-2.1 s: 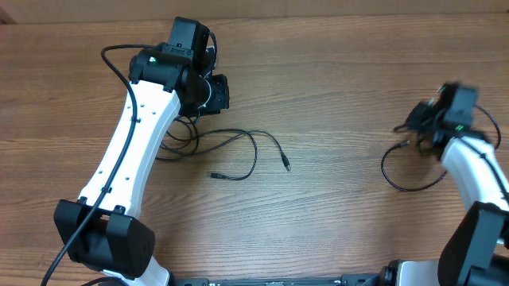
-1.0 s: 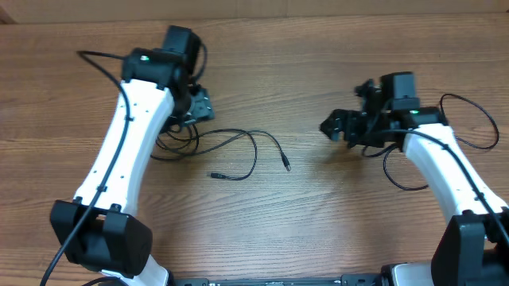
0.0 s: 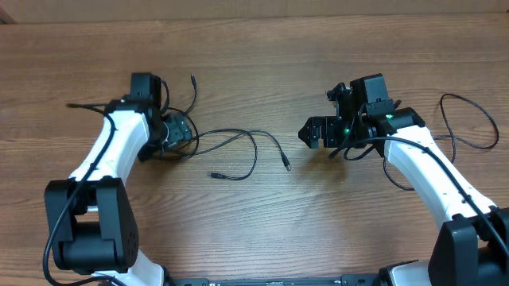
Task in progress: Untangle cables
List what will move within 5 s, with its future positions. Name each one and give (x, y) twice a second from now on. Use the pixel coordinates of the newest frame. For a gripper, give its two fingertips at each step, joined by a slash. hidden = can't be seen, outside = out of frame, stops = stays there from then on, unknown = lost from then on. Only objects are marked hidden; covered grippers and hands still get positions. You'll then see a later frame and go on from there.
short black USB cable: (195, 143) (218, 137) (234, 135) (237, 135) (237, 135) (252, 113) (267, 92) (272, 95) (277, 98) (280, 97) (282, 94)
long black USB cable: (208, 137) (231, 132) (241, 129) (243, 129) (243, 129) (262, 118) (283, 110) (287, 122) (291, 134) (295, 135) (298, 127)
robot's left gripper: (156, 152)/(184, 138) (196, 131)/(196, 131) (264, 106)/(264, 106) (229, 112)/(241, 108) (194, 115)/(214, 107) (229, 110)/(229, 110) (266, 49)/(266, 49) (271, 56)/(271, 56) (217, 89)/(237, 81) (232, 106)/(254, 103) (256, 116)/(276, 123)
robot's right gripper: (302, 135)/(334, 134) (302, 134)/(333, 133) (289, 126)/(319, 122) (286, 131)/(317, 125) (288, 131)/(320, 124) (288, 131)/(320, 125) (276, 116)/(305, 106) (299, 105)/(299, 105) (310, 121)/(310, 121) (276, 108)/(276, 108) (283, 108)/(283, 108)

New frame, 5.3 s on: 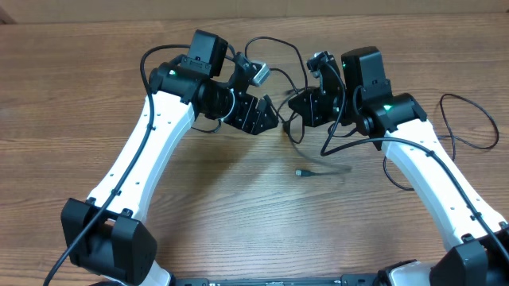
short black USB cable: (283, 91) (278, 96) (273, 101) (270, 105) (267, 111) (247, 112) (260, 105) (273, 107) (287, 107) (306, 110) (331, 121)
long black USB cable: (301, 123) (297, 126) (293, 129) (294, 128) (311, 114) (282, 119) (278, 127) (292, 128) (304, 127) (320, 134) (341, 141)
robot's left gripper: (258, 115)/(278, 123) (261, 105)/(282, 114) (265, 109)/(276, 114) (265, 111)/(265, 111) (207, 95)/(207, 95) (195, 100)/(195, 100) (239, 88)/(239, 88) (282, 83)/(282, 83) (298, 81)/(298, 81) (298, 70)/(298, 70) (243, 44)/(243, 44)
robot's right gripper: (292, 103)/(292, 103) (283, 109)/(283, 109) (279, 108)/(279, 108) (281, 113)/(281, 113) (358, 112)/(358, 112) (397, 106)/(418, 115) (346, 99)/(371, 107) (312, 108)/(333, 108) (283, 98)/(307, 94) (300, 98)/(331, 106) (345, 100)/(379, 116)

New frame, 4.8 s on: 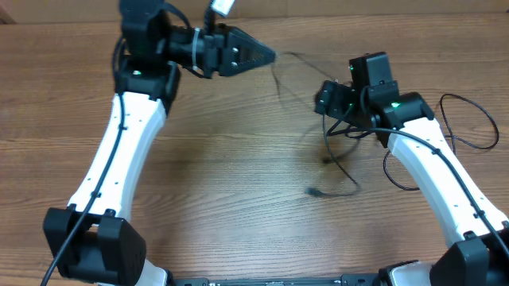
short black USB cable: (318, 111) (350, 137) (340, 137) (336, 139) (338, 138) (341, 138) (342, 139) (342, 138) (342, 138) (341, 138) (322, 131)
long black USB cable: (330, 139) (356, 145) (346, 132) (341, 126) (341, 121) (344, 118) (345, 118) (345, 118) (345, 118) (346, 119) (335, 118)
robot's left gripper: (268, 55)/(268, 55) (237, 44)/(237, 44) (245, 81)/(252, 80) (254, 103)/(274, 105) (279, 129)/(301, 136) (296, 145)/(316, 155) (309, 148)/(328, 160) (310, 141)/(323, 148) (316, 143)/(325, 149) (321, 146)/(322, 147) (285, 129)/(285, 129)
robot's right gripper: (324, 100)/(358, 112) (338, 101)/(371, 114) (295, 102)/(318, 98) (288, 88)/(298, 75) (297, 65)/(319, 67) (303, 59)/(328, 64) (303, 59)/(328, 65) (303, 60)/(328, 66) (304, 59)/(328, 66) (304, 59)/(328, 66) (324, 75)/(353, 88)

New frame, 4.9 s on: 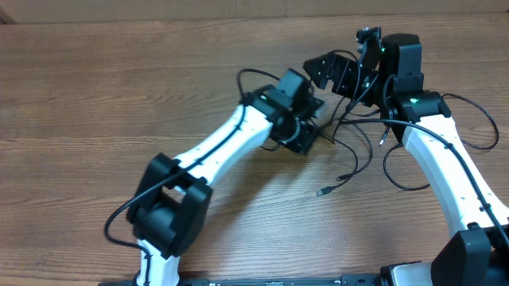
short black USB cable: (338, 138) (276, 112) (249, 98) (273, 79) (286, 65) (287, 66) (293, 64) (293, 67) stops
long black USB cable: (348, 121) (299, 110) (275, 106) (291, 103) (299, 100) (297, 102) (297, 103) (285, 102) (285, 102) (294, 104) (313, 108)
robot's left gripper: (307, 143)/(307, 143) (219, 91)/(220, 91) (246, 81)/(246, 81) (276, 39)/(276, 39) (282, 29)/(282, 29) (298, 17)/(298, 17) (301, 12)/(301, 12) (301, 11)/(301, 11) (301, 11)/(301, 11) (301, 11)/(301, 11) (268, 34)/(268, 34)
robot's right gripper: (310, 68)/(336, 78) (379, 83)/(406, 104) (359, 90)/(388, 106) (335, 95)/(366, 101) (300, 108)/(323, 97) (288, 106)/(307, 89) (292, 99)/(308, 84) (305, 88)/(317, 83) (289, 93)/(305, 80) (280, 95)/(285, 90) (327, 95)/(327, 95)

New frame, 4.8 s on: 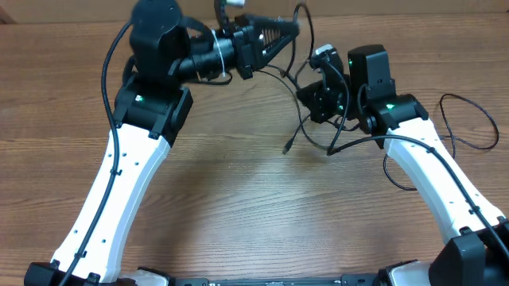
short black USB cable: (297, 71) (281, 64) (264, 62) (244, 65) (208, 79) (221, 84) (239, 98) (254, 113) (266, 126) stops
long black USB cable: (304, 107) (331, 111) (366, 109) (403, 109) (422, 144) (429, 142) (423, 135) (414, 130) (407, 126) stops
robot's left gripper: (294, 29)/(294, 29) (213, 30)/(213, 30) (191, 38)/(191, 38) (164, 40)/(164, 40) (154, 40)/(154, 40) (194, 41)/(194, 41) (252, 61)/(252, 61) (256, 75)/(256, 75) (246, 81)/(246, 81) (244, 82)/(244, 82) (242, 82)/(242, 82)
robot's right gripper: (301, 94)/(301, 94) (393, 93)/(393, 93) (457, 103)/(457, 103) outside outside outside (460, 71)/(474, 93) (423, 85)/(446, 108) (405, 110)/(433, 138) (405, 118)/(421, 152) (382, 121)/(397, 146)

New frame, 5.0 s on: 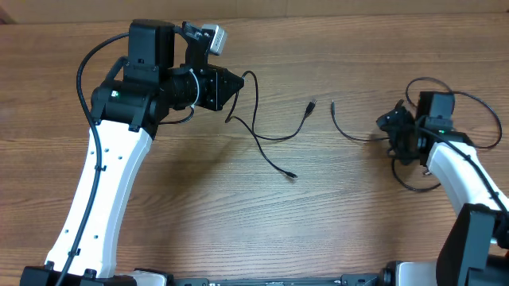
short black USB cable: (263, 126) (263, 126) (263, 126) (262, 126) (263, 128) (271, 131) (264, 122) (254, 109) (248, 102) (247, 104) (245, 109)
long black USB cable: (407, 126) (407, 126) (439, 119) (439, 133) (439, 145) (438, 145) (440, 139) (442, 131) (444, 127) stops
robot's left gripper: (242, 82)/(242, 82) (241, 83)/(242, 83) (241, 83)/(241, 83) (241, 82)/(241, 82) (242, 87)/(242, 87) (287, 98)/(301, 106) (245, 84)/(268, 89) (185, 103)/(214, 93) (178, 105)/(208, 95) stops
robot's right gripper: (382, 121)/(397, 146) (388, 138)/(389, 139) (440, 108)/(440, 108) (452, 86)/(474, 109) (379, 88)/(412, 103) (351, 100)/(385, 109) (335, 100)/(369, 107) (283, 112)/(316, 110) (274, 121)/(302, 139) (277, 128)/(289, 138) (281, 136)/(281, 136)

